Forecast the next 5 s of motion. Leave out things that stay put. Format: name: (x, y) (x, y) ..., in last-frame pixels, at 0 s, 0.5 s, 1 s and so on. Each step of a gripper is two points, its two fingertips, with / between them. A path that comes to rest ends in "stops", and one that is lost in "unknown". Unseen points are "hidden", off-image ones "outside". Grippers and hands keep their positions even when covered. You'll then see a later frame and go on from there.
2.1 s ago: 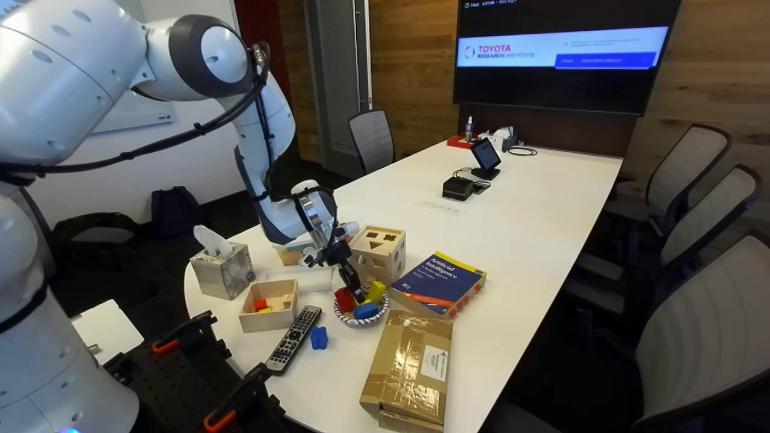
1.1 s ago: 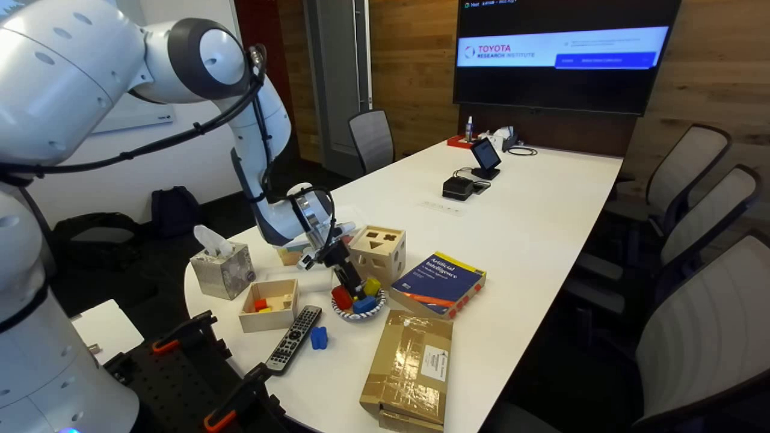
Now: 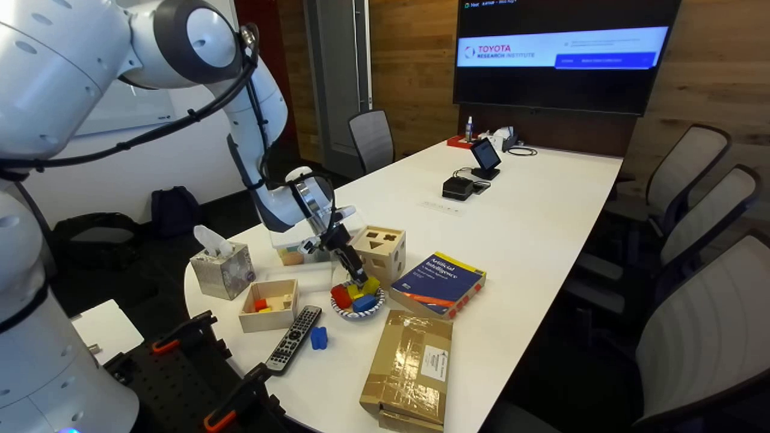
yellow block: (356, 291) (353, 290) (353, 290) (355, 294) (358, 299) (361, 302) (361, 302) (360, 301) (361, 303) (370, 298) (375, 266)
yellow block: (369, 286) (366, 283) (367, 284) (369, 287) (372, 292) (376, 297) (375, 297) (374, 296) (377, 298) stops
gripper: (364, 281)/(356, 279) (351, 292)/(342, 290) (352, 291)/(343, 289) (352, 292)/(344, 290) (351, 295)/(348, 295) (353, 296)/(352, 296) (356, 297)/(352, 296) (356, 297)/(352, 296) (357, 304)/(355, 303) (363, 295)/(361, 294) (370, 260)/(368, 259)

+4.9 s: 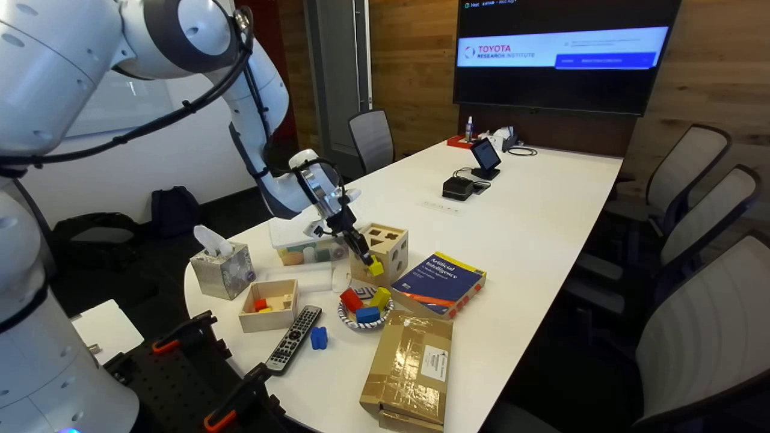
yellow block: (375, 267) (375, 263) (370, 262) (364, 261) (354, 261) (349, 268) (354, 259) (352, 251) (345, 253) (339, 249) (338, 254)
gripper: (370, 263)/(367, 262) (369, 258)/(367, 257) (367, 263)/(365, 262) (360, 259)/(357, 259) (348, 258)/(345, 259) (342, 269)/(339, 269) (346, 266)/(344, 267) (347, 246)/(345, 247) (337, 254)/(334, 256) (333, 252)/(331, 254) (329, 245)/(325, 247)

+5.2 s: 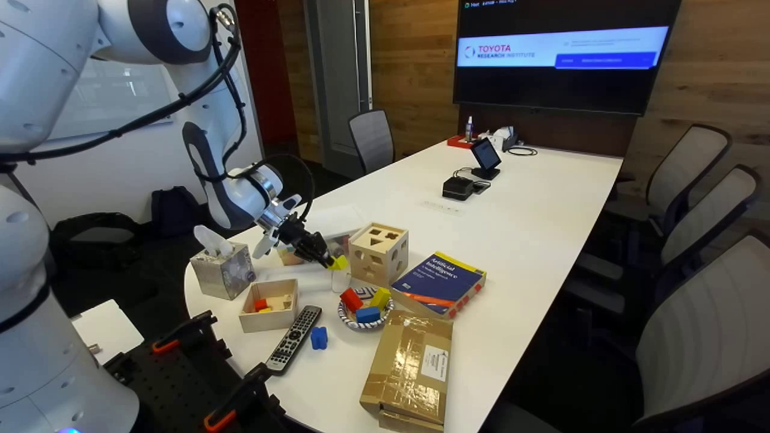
yellow block: (338, 263) (329, 277) (303, 273) (299, 273) (290, 279) (281, 292) (273, 306) stops
gripper: (331, 263)/(327, 265) (321, 275)/(318, 277) (296, 274)/(292, 276) (291, 274)/(287, 276) (282, 279)/(278, 282) (274, 287)/(269, 291) (274, 285)/(264, 293) (274, 285)/(264, 293) (276, 285)/(263, 295) (284, 285)/(266, 298) (284, 285)/(266, 298)

